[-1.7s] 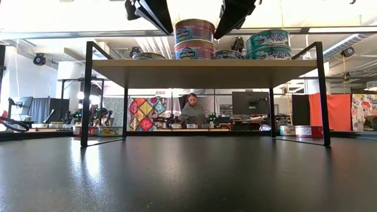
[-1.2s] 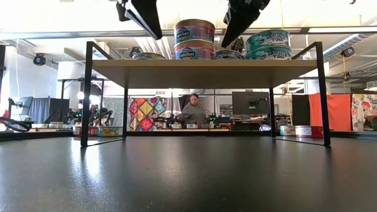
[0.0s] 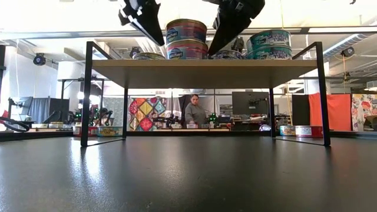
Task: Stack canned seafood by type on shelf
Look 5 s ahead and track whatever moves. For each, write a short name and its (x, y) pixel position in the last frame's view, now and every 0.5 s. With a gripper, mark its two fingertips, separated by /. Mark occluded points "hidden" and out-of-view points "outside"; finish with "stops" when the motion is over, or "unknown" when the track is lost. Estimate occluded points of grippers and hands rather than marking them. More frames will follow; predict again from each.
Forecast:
left gripper: (164, 44)/(161, 46) (162, 36)/(160, 38) (158, 40)/(156, 42) (154, 46)/(151, 48) (164, 49)/(161, 52) (168, 49)/(165, 51) (148, 34)/(145, 36) (114, 12)/(110, 12) (94, 32)/(96, 31) (93, 82)/(96, 81) (104, 110)/(107, 109)
right gripper: (209, 53)/(211, 55) (209, 52)/(211, 54) (216, 40)/(218, 42) (224, 26)/(227, 28) (228, 21)/(231, 23) (229, 16)/(232, 19) outside outside outside outside (257, 22)/(260, 24)

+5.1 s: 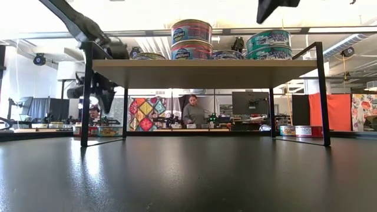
teal and yellow can: (110, 131) (109, 131) (97, 132) (57, 134) (9, 135) (0, 135) stops
red albacore tuna can: (87, 131) (87, 131) (87, 131) (87, 131) (87, 131) (87, 131) (87, 131) (87, 131) (83, 131) (74, 132) (71, 132)
left gripper: (107, 114)/(109, 113) (109, 127)/(111, 127) (96, 129)/(99, 129) (89, 110)/(93, 110) (84, 86)/(88, 86) (99, 101)/(102, 100) (103, 119)/(105, 119) (94, 128)/(97, 127) (90, 129)/(93, 128) (64, 123)/(67, 122) (77, 119)/(80, 119)
right gripper: (257, 22)/(260, 24) (261, 26)/(264, 27) (250, 14)/(253, 15) (251, 7)/(253, 8) (254, 2)/(256, 3) (253, 1)/(255, 2) (245, 2)/(247, 3) (232, 16)/(234, 18) (230, 13)/(232, 16) (231, 8)/(233, 9) (235, 5)/(238, 7)

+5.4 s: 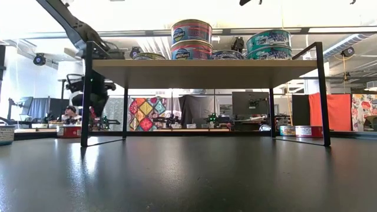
red albacore tuna can: (71, 132) (64, 132) (31, 134) (21, 134) (11, 134) (4, 135) (4, 135) (4, 135) (4, 135) (4, 136) (2, 139)
left gripper: (97, 117)/(100, 117) (82, 130)/(85, 130) (45, 117)/(48, 117) (41, 133)/(44, 132) (35, 137)/(38, 136) (35, 126)/(39, 125) (54, 89)/(58, 88) (14, 100)/(18, 99) (3, 104)/(11, 103) (0, 106)/(11, 104) outside
right gripper: (240, 4)/(242, 6) (237, 5)/(240, 6) (234, 6)/(237, 8) (228, 11)/(230, 13) (234, 14)/(236, 15) (243, 16)/(246, 18) (244, 15)/(247, 17) (249, 13)/(251, 15) outside outside outside

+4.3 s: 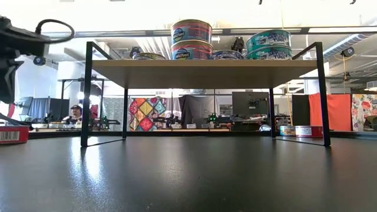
red albacore tuna can: (4, 135) (3, 138) (1, 141) (0, 144) (0, 144) (0, 144) (0, 144) (3, 146) (5, 149) (103, 152) (225, 156)
right gripper: outside outside outside outside outside outside outside outside (178, 32)/(173, 28) (205, 56)/(190, 51) (239, 87)/(210, 80)

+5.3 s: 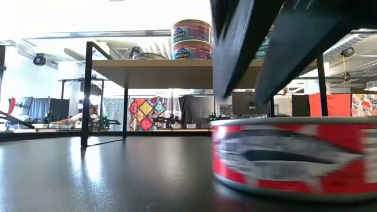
red albacore tuna can: (299, 158) (254, 156) (209, 154) (164, 151) (164, 151) (164, 151) (164, 151) (164, 151) (173, 153) (182, 154) (175, 154)
left gripper: outside outside outside outside outside outside (0, 166)/(77, 142) (36, 174)/(97, 145) (69, 180)/(116, 144) (95, 183)/(133, 142) (100, 179)/(143, 138)
right gripper: (259, 105)/(223, 98) (235, 91)/(197, 78) (211, 78)/(170, 58) (187, 64)/(144, 38) (345, 0)/(299, 48) (297, 0)/(260, 28) (319, 57)/(280, 79) (276, 121)/(247, 120) (249, 159)/(229, 138) (233, 184)/(220, 147) (225, 183)/(215, 147)

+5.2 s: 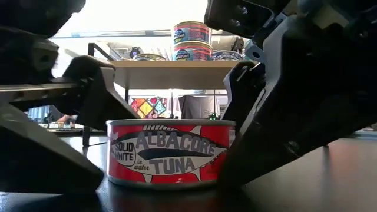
red albacore tuna can: (171, 154) (194, 158) (208, 144) (223, 130) (238, 33) (262, 15) (255, 22) (241, 40) (234, 43) (233, 44) (232, 49)
left gripper: (102, 177)/(148, 135) (175, 181)/(158, 147) (219, 163)/(172, 137) (254, 146)/(191, 127) (281, 10)/(228, 53) (282, 3)/(247, 33) (270, 9)/(242, 35) (255, 31)/(231, 46) (249, 35)/(227, 48) (248, 37)/(226, 49) (250, 47)/(221, 53)
right gripper: (221, 183)/(213, 147) (255, 188)/(228, 147) (266, 190)/(236, 147) (278, 176)/(246, 139) (327, 0)/(294, 37) outside outside outside outside outside outside

